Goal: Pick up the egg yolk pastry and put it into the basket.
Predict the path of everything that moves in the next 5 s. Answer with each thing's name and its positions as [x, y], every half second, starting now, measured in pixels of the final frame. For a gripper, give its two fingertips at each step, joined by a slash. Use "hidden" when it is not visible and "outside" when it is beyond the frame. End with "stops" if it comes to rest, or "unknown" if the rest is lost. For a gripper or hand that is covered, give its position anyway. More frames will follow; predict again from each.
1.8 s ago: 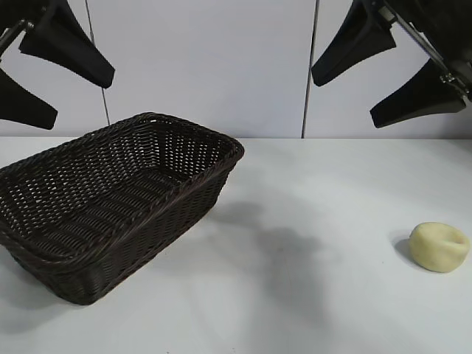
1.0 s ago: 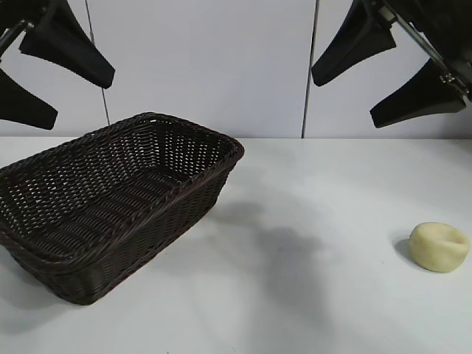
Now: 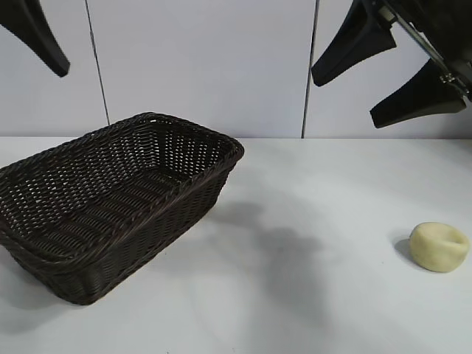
dark brown wicker basket: [117, 204] [117, 204] [117, 204] [117, 204] [117, 204] [119, 203] [129, 199] [145, 193] [152, 183] [152, 171] [163, 188]
left gripper: [65, 72]/[0, 107] outside [46, 164]/[0, 184] [34, 164]/[0, 188] [52, 204]/[0, 232] [45, 228]/[7, 252] [34, 227]/[19, 245] [43, 209]/[31, 222] [46, 187]/[34, 197] [46, 162]/[32, 172] [63, 171]/[48, 179]

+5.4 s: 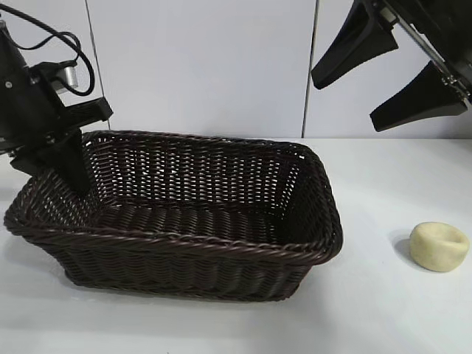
dark brown wicker basket: [176, 215] [182, 223] stops
left gripper: [85, 194]/[70, 201] [93, 207]/[77, 211] [92, 171]/[50, 182] [72, 131]/[20, 144] [35, 102]/[0, 111] outside outside outside outside outside outside
right gripper: [315, 83]/[374, 125] [315, 83]/[375, 125] [315, 83]/[375, 125] [315, 83]/[375, 125] [315, 83]/[375, 125] [315, 83]/[375, 125] [315, 83]/[375, 125] [315, 83]/[375, 125] [315, 83]/[375, 125] [322, 82]/[384, 122] [336, 78]/[402, 114]

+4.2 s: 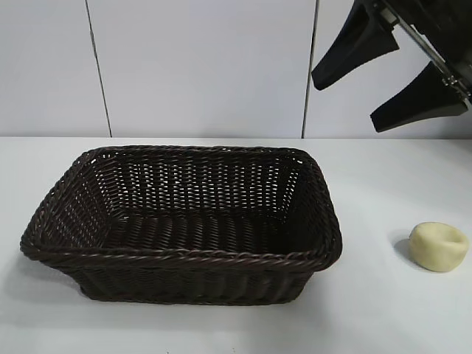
pale yellow egg yolk pastry: [439, 247] [439, 247] [439, 247] [439, 247] [439, 247] [439, 247] [439, 247] [446, 217] [460, 160] [446, 115] [359, 101]
right gripper: [315, 83]/[375, 125] [329, 80]/[392, 118] [343, 77]/[410, 111] [366, 111]/[434, 136] [391, 157]/[460, 172] [399, 203]/[468, 217] [409, 229]/[465, 239] outside outside outside [338, 93]/[363, 88]

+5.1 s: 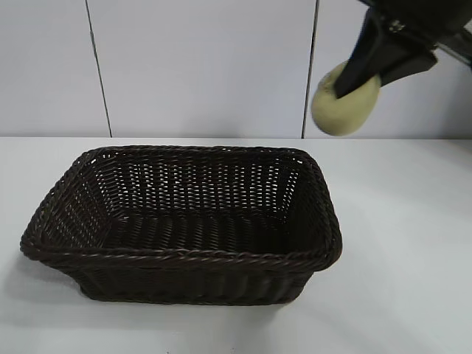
pale yellow egg yolk pastry: [345, 99] [260, 143] [195, 184] [195, 214] [193, 237] stops
right gripper: [338, 93]/[363, 88] [255, 139]/[276, 135] [190, 178]/[211, 175] [181, 193]/[214, 198] [159, 177]/[221, 190] [150, 120]/[213, 135] [245, 122]/[304, 122] [350, 119]/[403, 121] [418, 130]/[455, 131] outside outside

